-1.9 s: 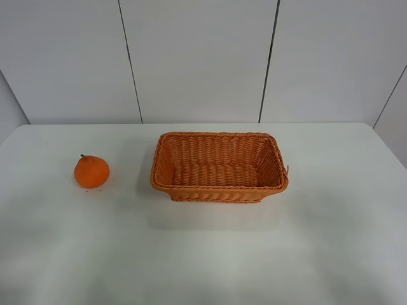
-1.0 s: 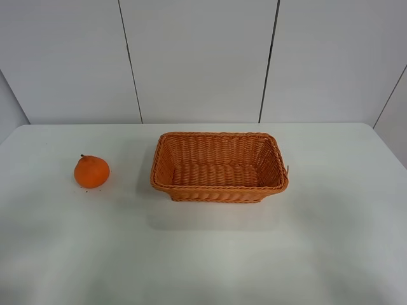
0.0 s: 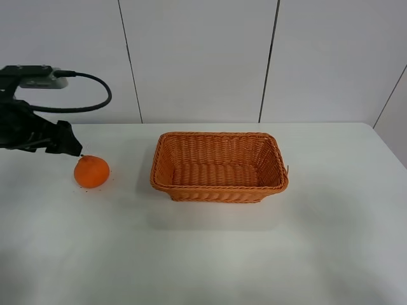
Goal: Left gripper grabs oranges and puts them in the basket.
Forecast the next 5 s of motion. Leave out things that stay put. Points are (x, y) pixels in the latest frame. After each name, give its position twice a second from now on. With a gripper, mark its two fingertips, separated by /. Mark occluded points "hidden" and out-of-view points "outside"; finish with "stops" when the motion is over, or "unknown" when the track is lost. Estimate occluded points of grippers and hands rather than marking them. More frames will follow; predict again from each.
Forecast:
orange with stem: (92, 172) (92, 172) (93, 172) (94, 172) (88, 159) (94, 146) (154, 142) (206, 144) (216, 166) (215, 172) (215, 172)
black robot gripper: (79, 156)/(34, 152) (102, 157)/(65, 153) (107, 158)/(80, 159) (106, 159)/(91, 167) (98, 146)/(86, 156) (103, 131)/(90, 142) (164, 130)/(150, 136) (219, 134)/(203, 137) (233, 157)/(215, 160) (232, 164)/(214, 166) (227, 161)/(203, 154)

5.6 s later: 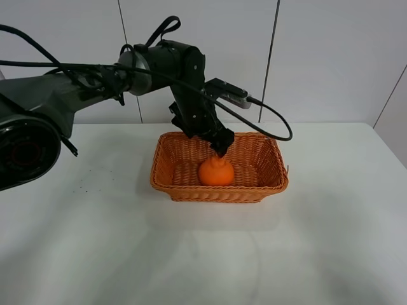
black robot gripper: (221, 156)/(190, 138) (213, 131)/(179, 111) (165, 103)/(128, 88) (98, 74)/(55, 62) (62, 65)/(13, 52) (39, 58)/(0, 44) outside outside outside outside outside

